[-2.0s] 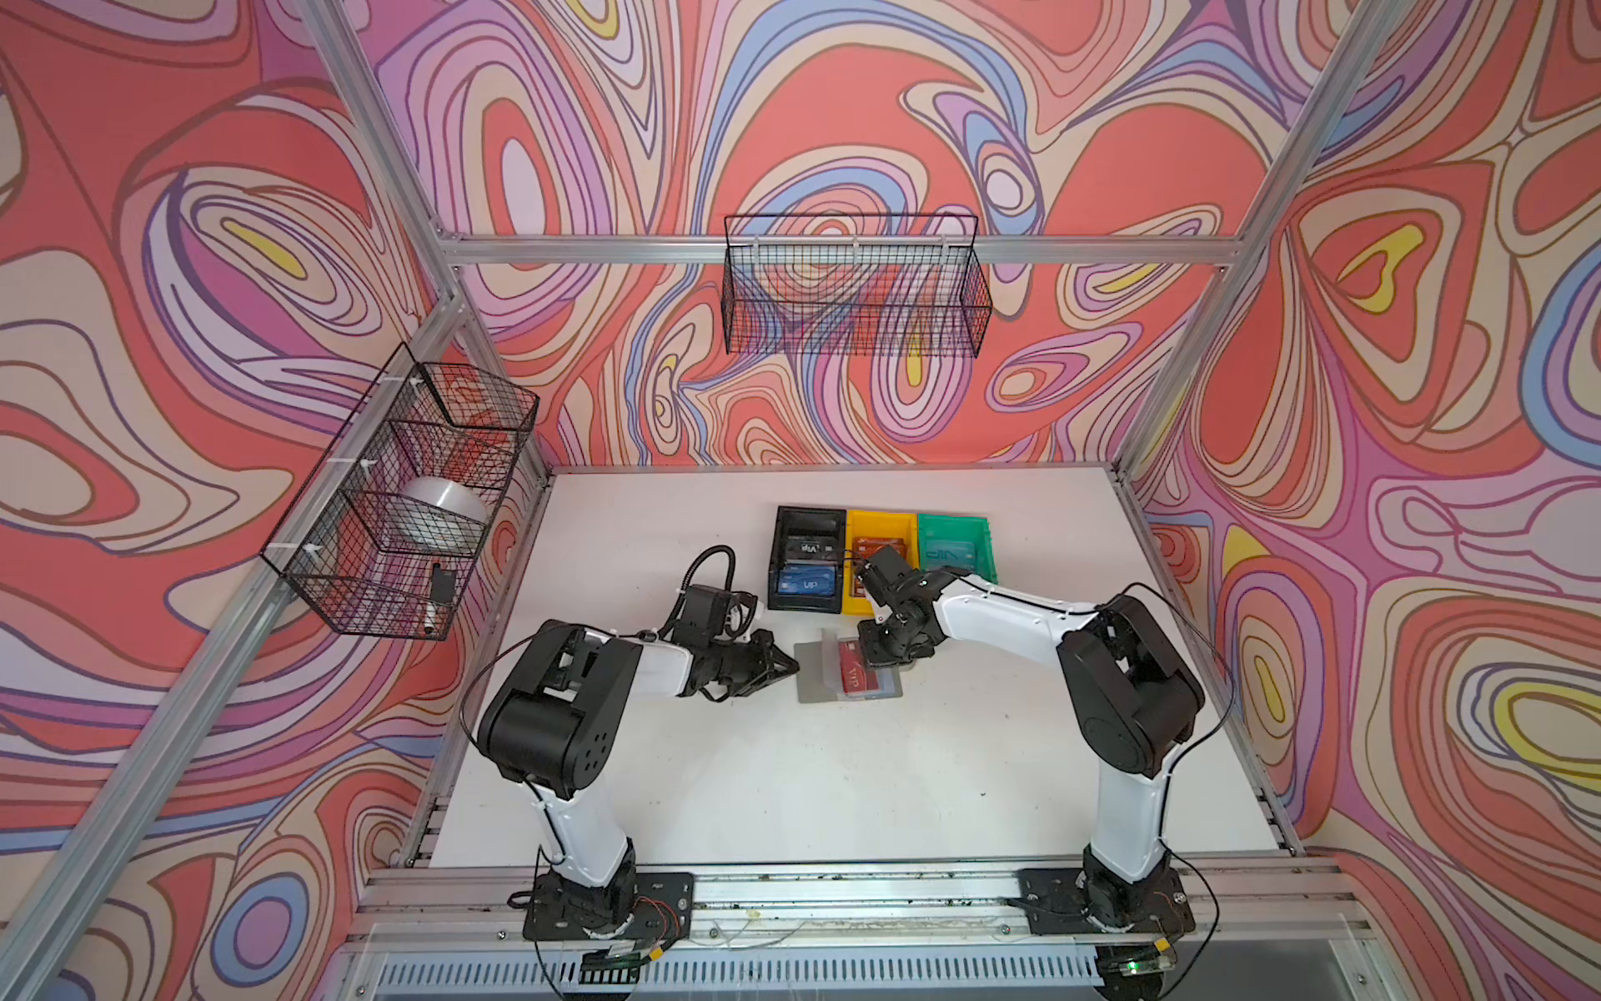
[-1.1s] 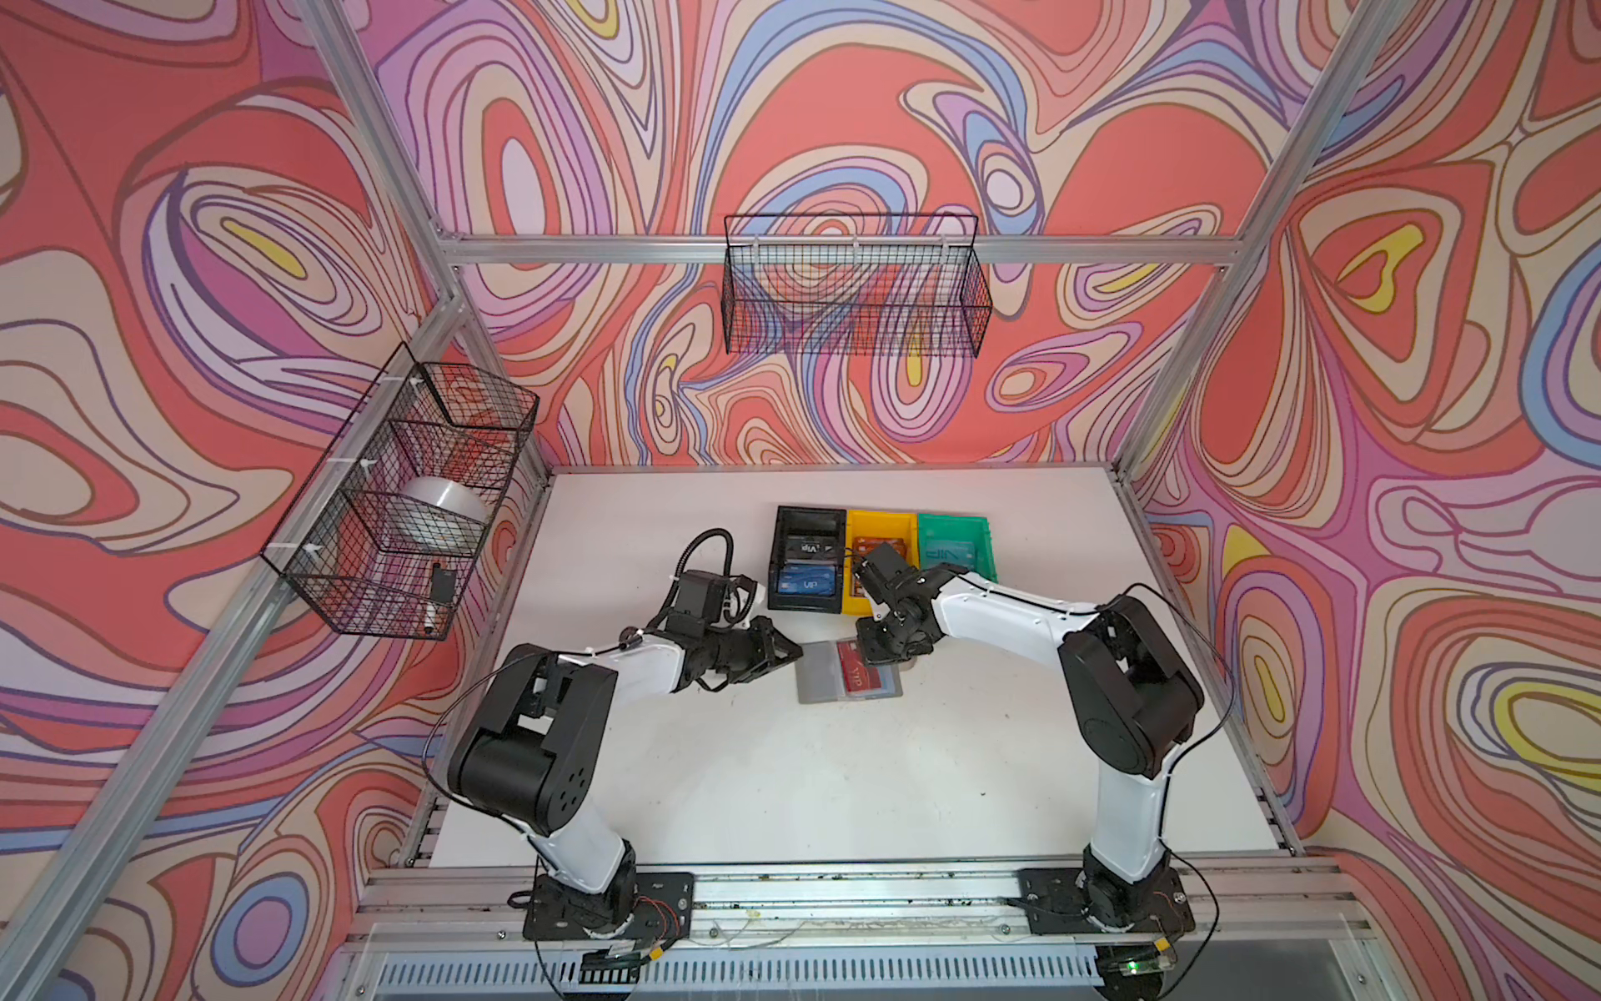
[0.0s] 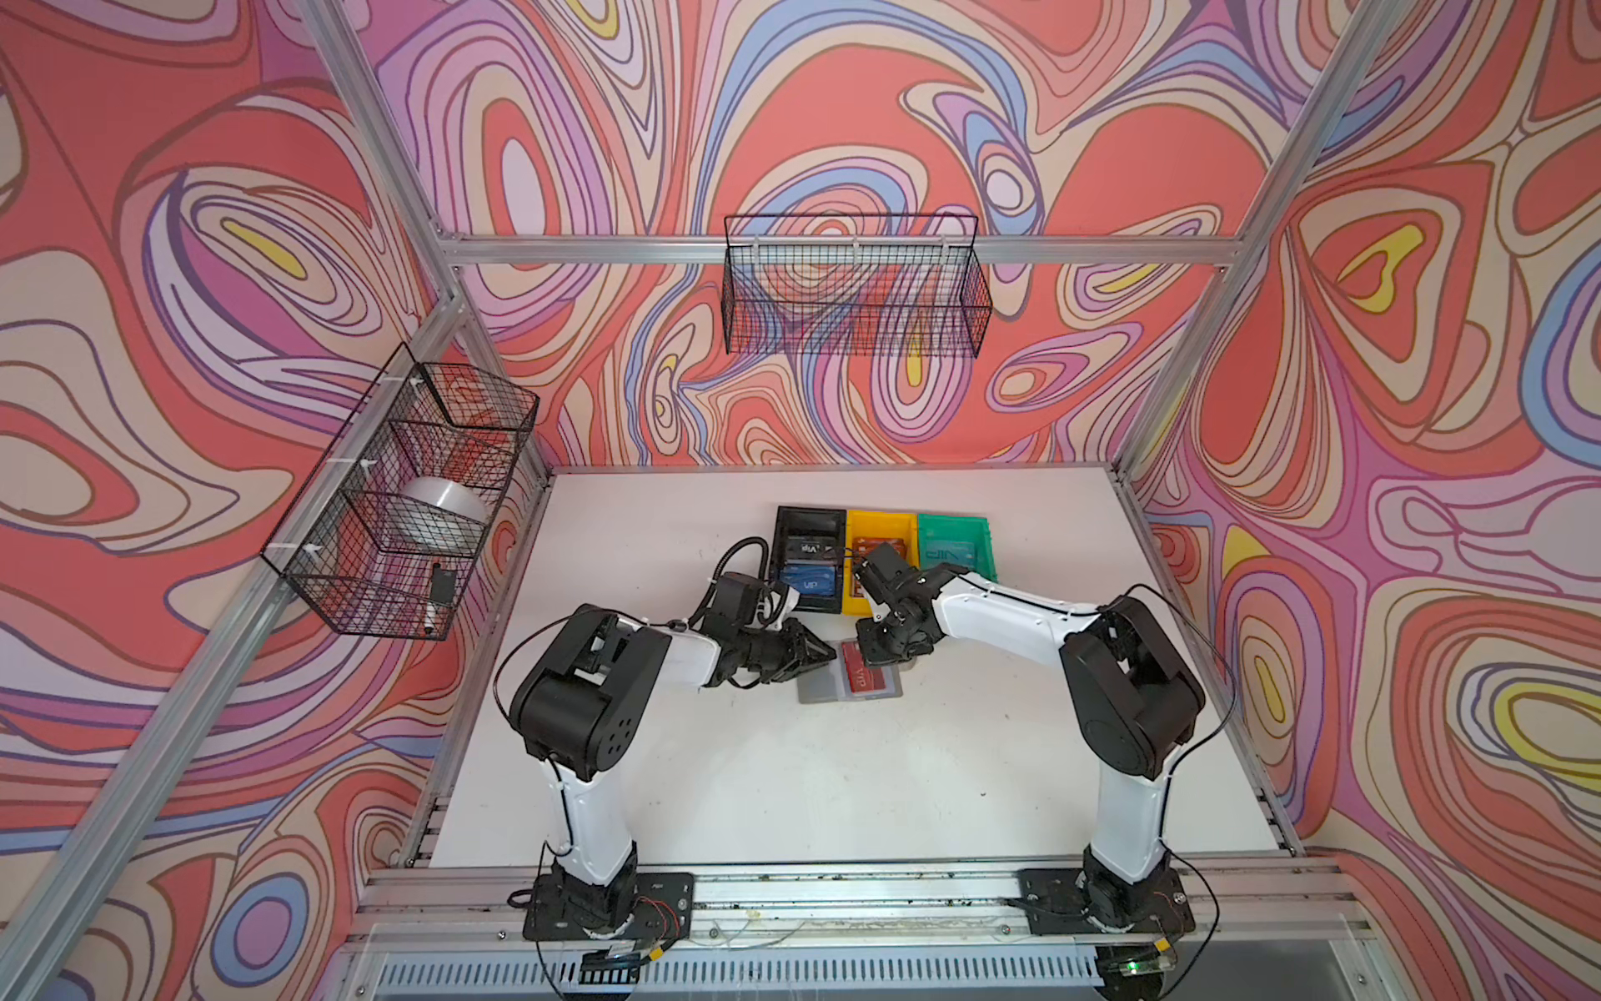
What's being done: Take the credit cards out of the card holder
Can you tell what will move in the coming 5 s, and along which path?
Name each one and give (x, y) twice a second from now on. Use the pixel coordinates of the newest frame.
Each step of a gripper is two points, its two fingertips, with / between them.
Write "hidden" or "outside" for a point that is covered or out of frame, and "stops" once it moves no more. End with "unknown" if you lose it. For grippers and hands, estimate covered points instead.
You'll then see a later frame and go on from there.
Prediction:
red credit card: (861, 666) (861, 666) (861, 666) (861, 666) (861, 666) (860, 666) (859, 666) (854, 666) (844, 666) (831, 664) (823, 659)

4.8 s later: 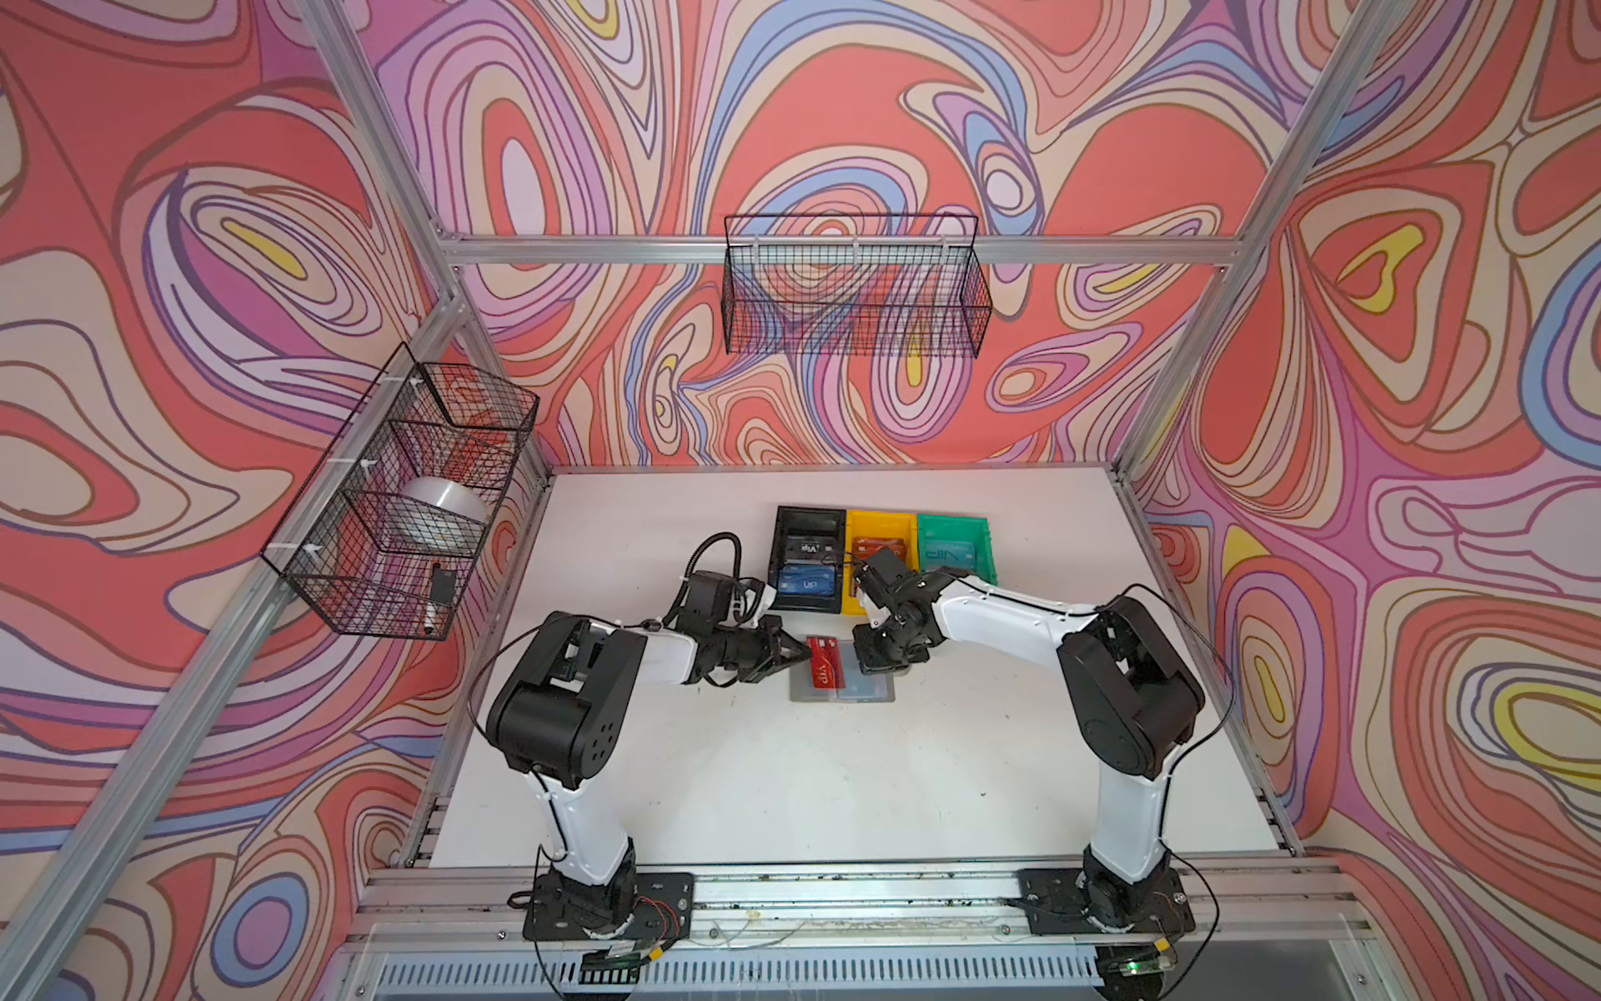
red credit card: (823, 661) (823, 656) (831, 648) (827, 644) (824, 643) (823, 643) (825, 640) (828, 636) (830, 631) (836, 631) (873, 568)
robot's right gripper: (868, 666)/(871, 665) (858, 633)/(874, 633) (839, 640)/(853, 643) (843, 646)/(846, 647) (842, 647)/(842, 647) (843, 646)/(843, 646) (842, 642)/(843, 642) (839, 636)/(841, 637) (830, 625)/(833, 626) (839, 625)/(840, 625) (882, 567)/(882, 567)

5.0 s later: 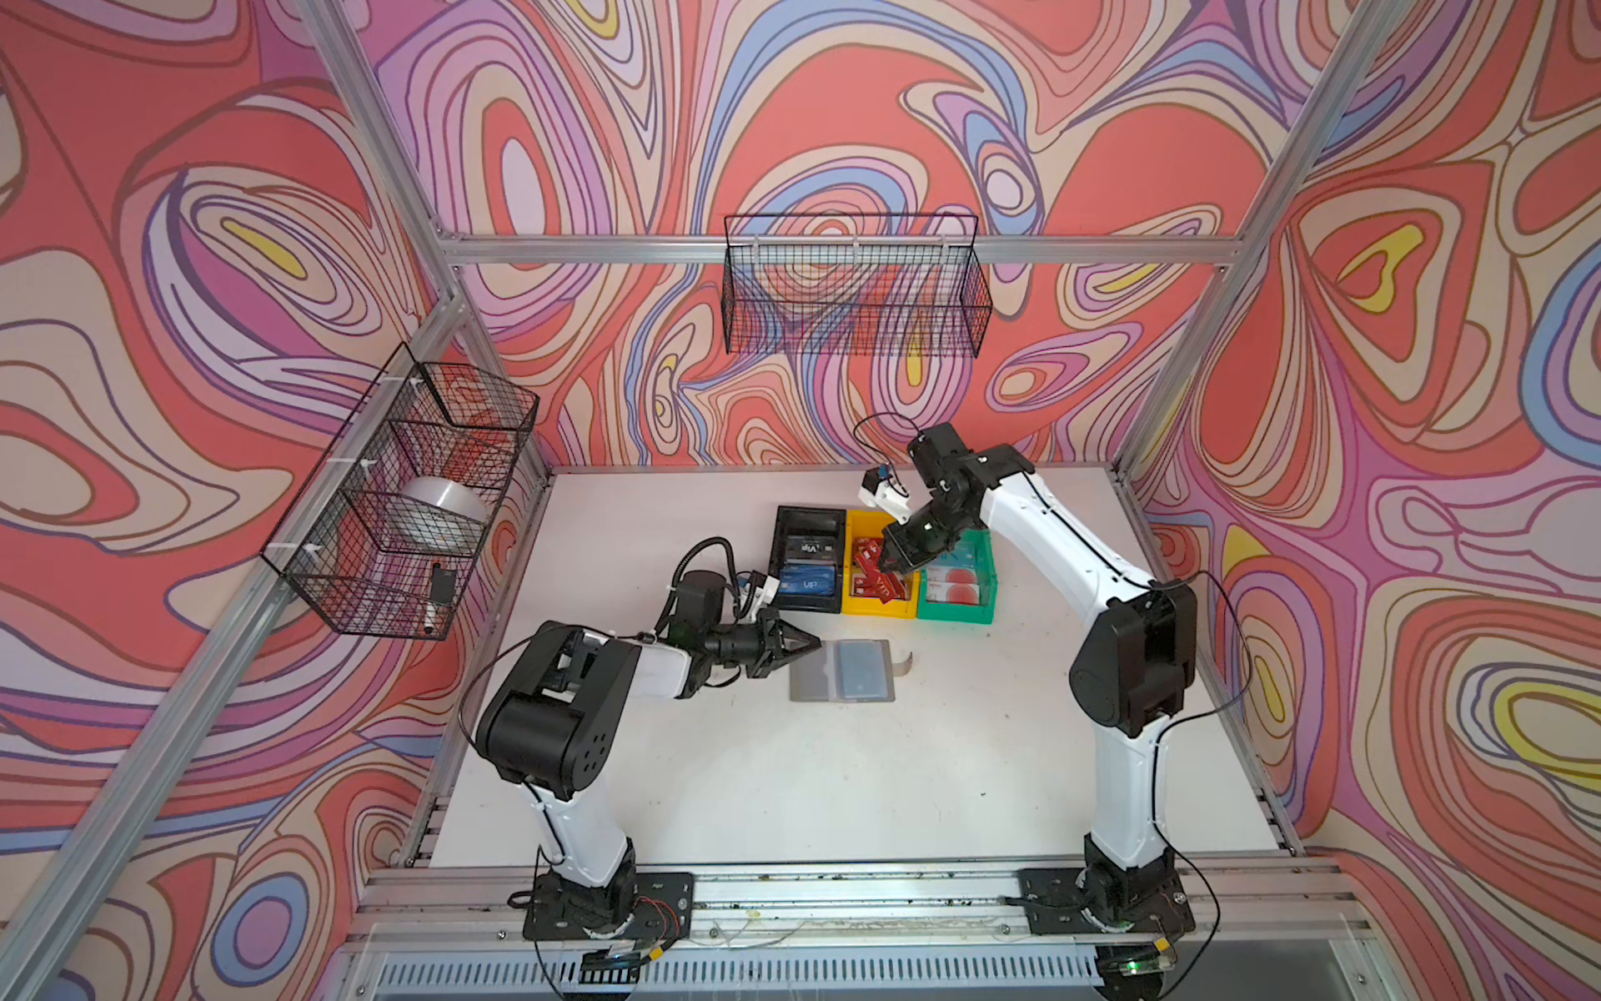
robot's left gripper: (819, 645)/(819, 645) (815, 649)/(816, 648) (813, 648)/(814, 647) (808, 646)/(810, 644) (807, 645)/(809, 644) (807, 645)/(809, 644) (807, 646)/(809, 645) (807, 647)/(808, 646) (797, 664)/(799, 663) stops
robot's right gripper: (882, 567)/(882, 567) (891, 540)/(892, 539) (883, 557)/(883, 556) (881, 572)/(881, 572) (886, 585)/(886, 584) (885, 588)/(885, 588) (881, 591)/(884, 581) (878, 576)/(882, 563) (874, 591)/(882, 580) (867, 649)/(870, 648) (878, 649)/(881, 648)

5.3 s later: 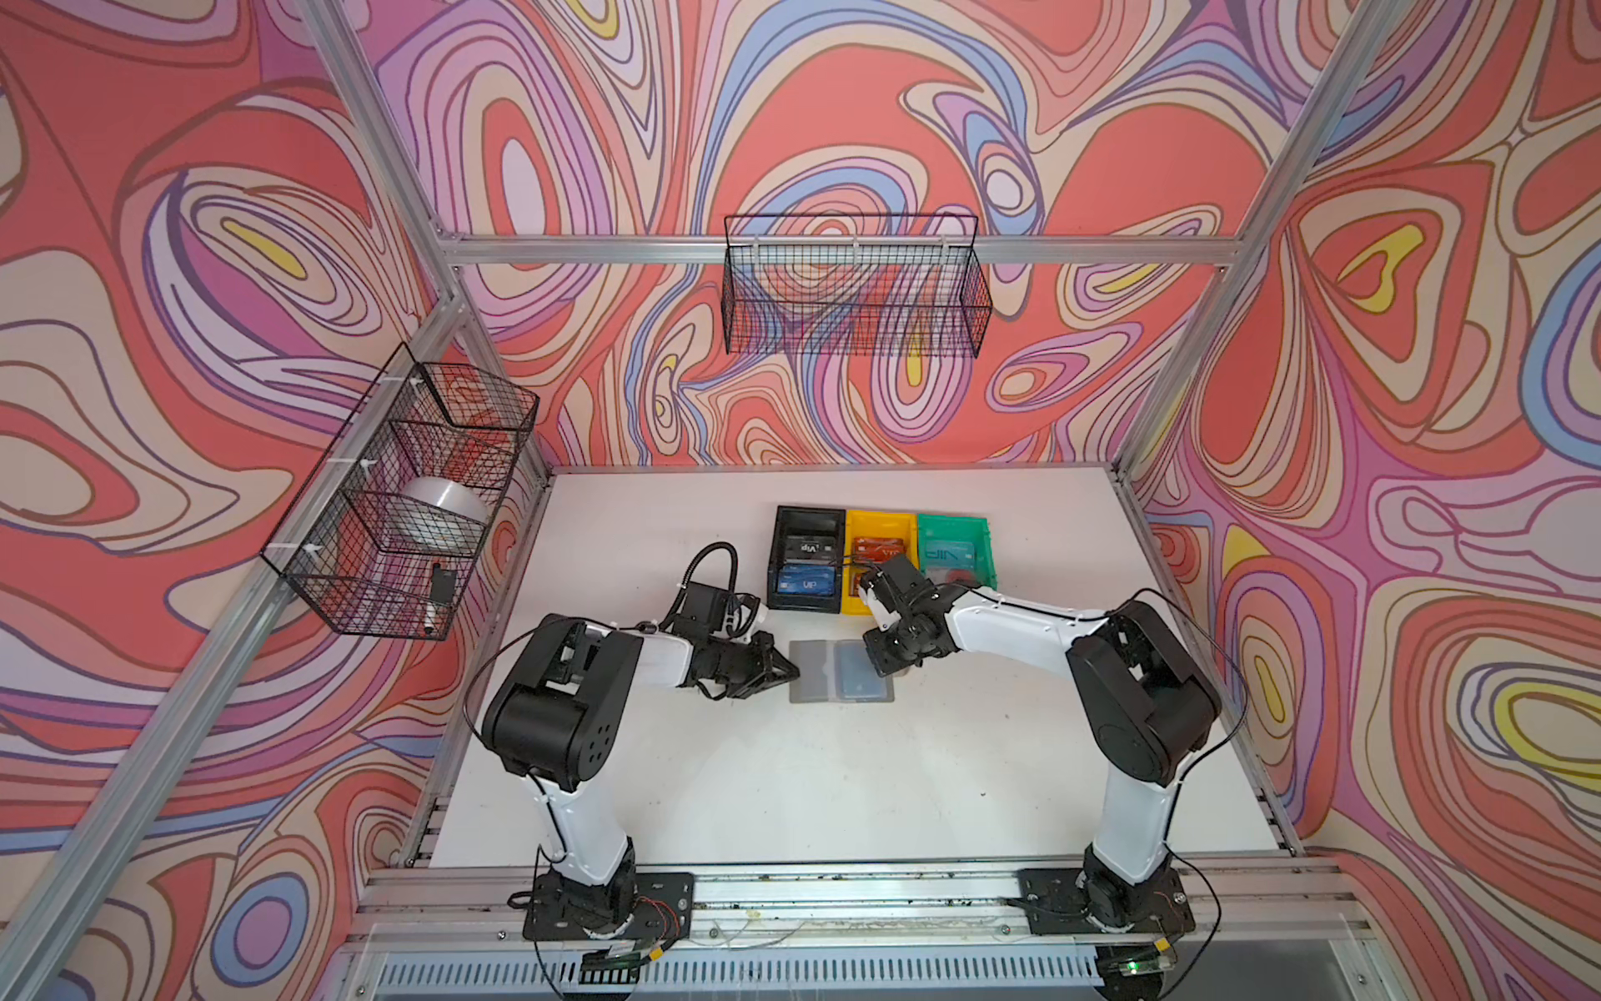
robot's left gripper: (796, 675)/(798, 674) (796, 674)/(797, 673) (796, 675)/(797, 674) (796, 675)/(797, 674) (796, 675)/(798, 674) (796, 675)/(798, 674) (791, 669)/(794, 668) (813, 674)/(819, 669) (819, 663)/(826, 658) stops

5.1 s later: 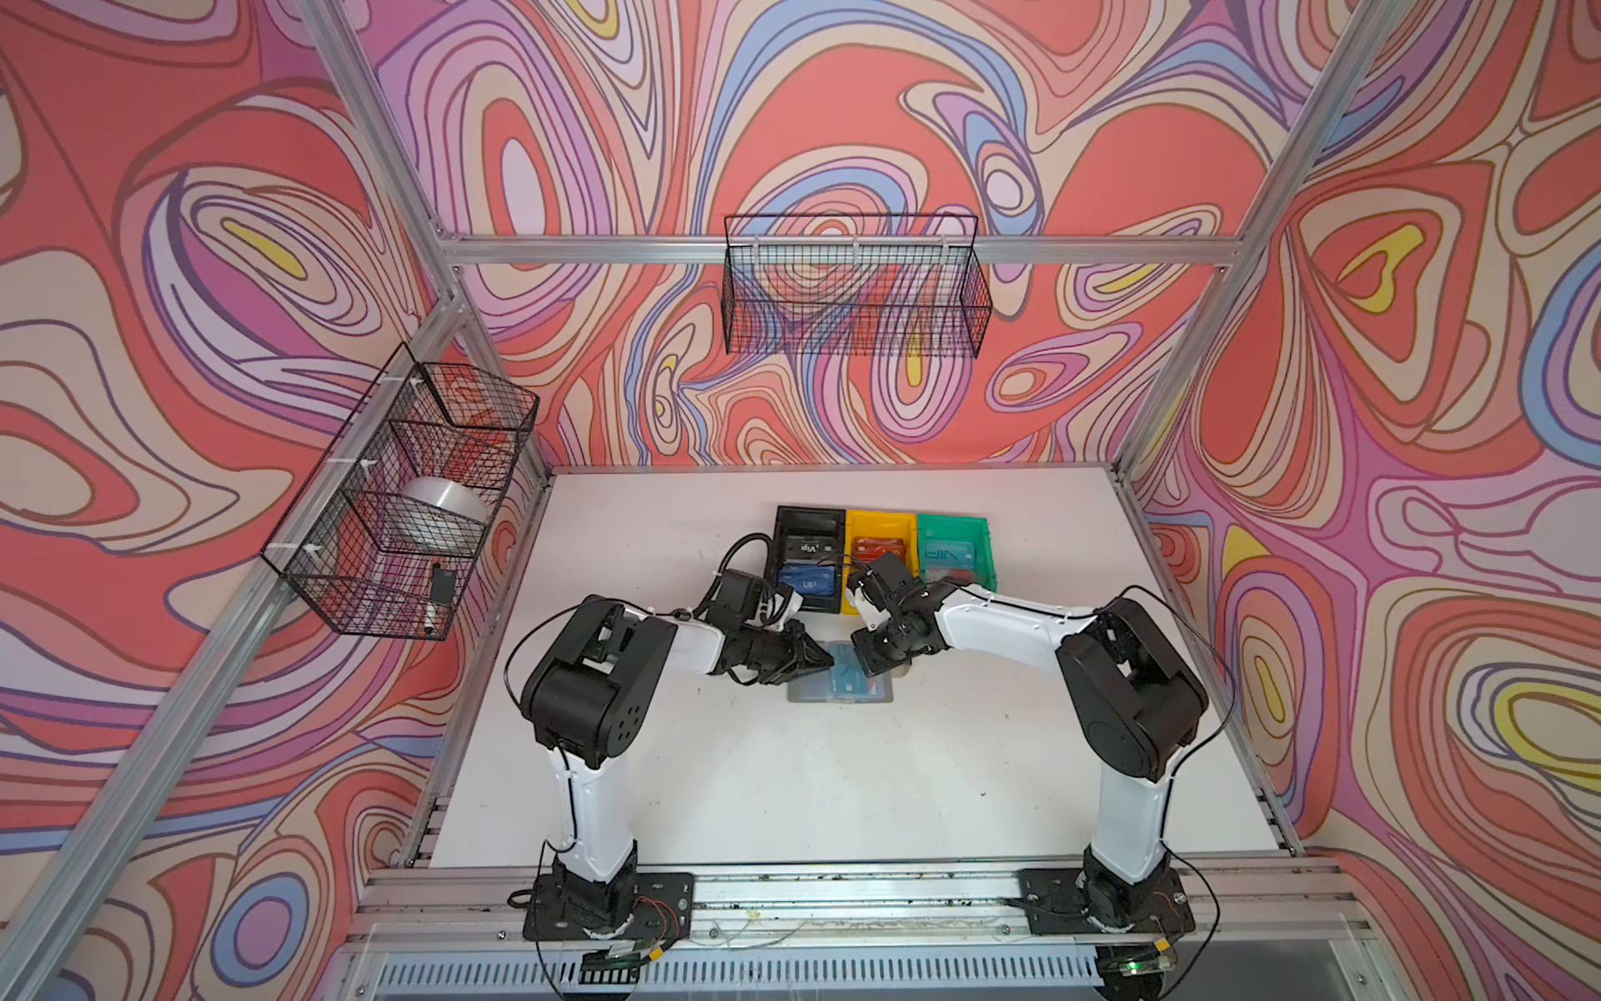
teal credit card: (850, 668) (846, 668) (842, 668) (835, 668) (820, 669) (806, 671) (796, 670) (790, 668) stops
robot's left gripper: (829, 666)/(833, 663) (833, 664)/(833, 664) (830, 664)/(830, 664) (820, 663)/(820, 663) (804, 661)/(804, 661) (789, 663)/(789, 663) (779, 661)/(779, 661) (774, 659)/(774, 659) stops
robot's right gripper: (867, 659)/(868, 659) (866, 659)/(868, 659) (866, 659)/(868, 659) (866, 660)/(868, 659) (861, 659)/(863, 658) (858, 660)/(860, 659) (850, 664)/(851, 663) (834, 670)/(836, 669) (824, 683)/(826, 682) (816, 692)/(821, 689) (809, 696)/(816, 693)

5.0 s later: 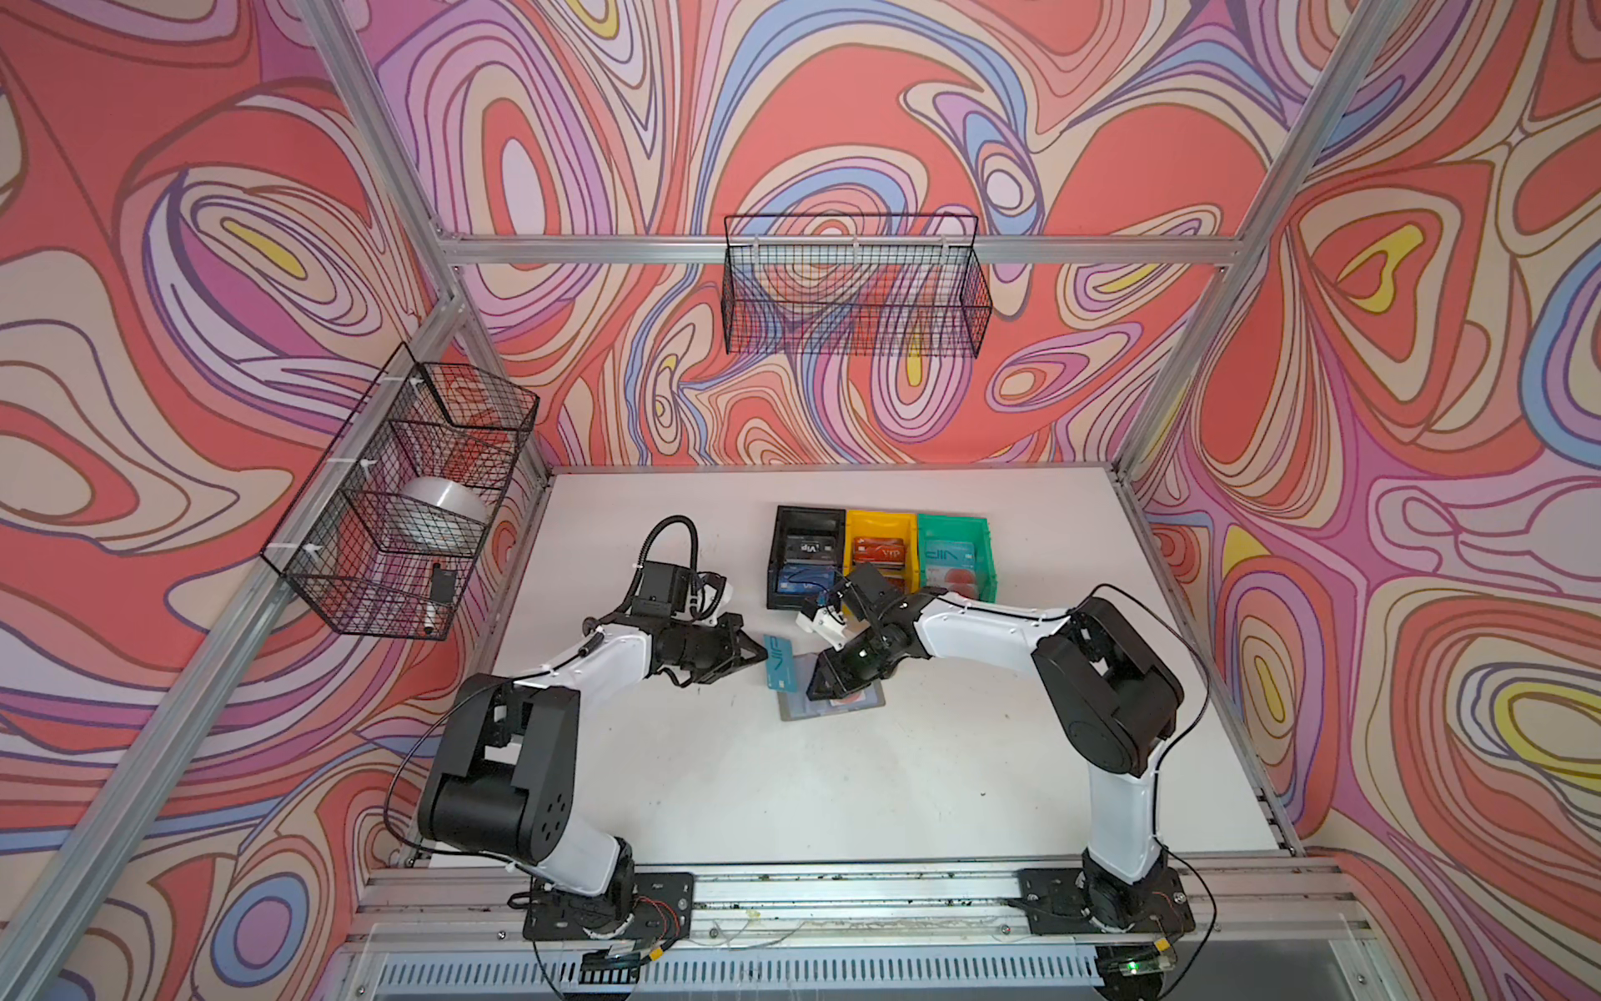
teal credit card: (780, 663) (778, 663) (778, 665) (780, 666) (780, 668) (779, 669) (775, 669) (766, 658) (787, 645) (835, 637) (841, 623)
robot's left gripper: (765, 655)/(765, 655) (764, 655)/(764, 655) (764, 659)/(764, 659) (764, 659)/(764, 659) (764, 660)/(764, 660) (764, 662)/(764, 662) (763, 663)/(763, 663) (750, 644)/(750, 644) (766, 638)/(766, 638) (818, 625)/(818, 625) (823, 615)/(823, 615)
robot's right gripper: (809, 696)/(816, 693) (813, 680)/(821, 676) (837, 673)/(846, 669) (849, 669)/(857, 666) (862, 675)/(866, 673) (861, 674)/(863, 673) (852, 675)/(855, 674) (852, 676)/(857, 674) (852, 647)/(867, 640) (857, 638)/(874, 634) (853, 634)/(867, 632)

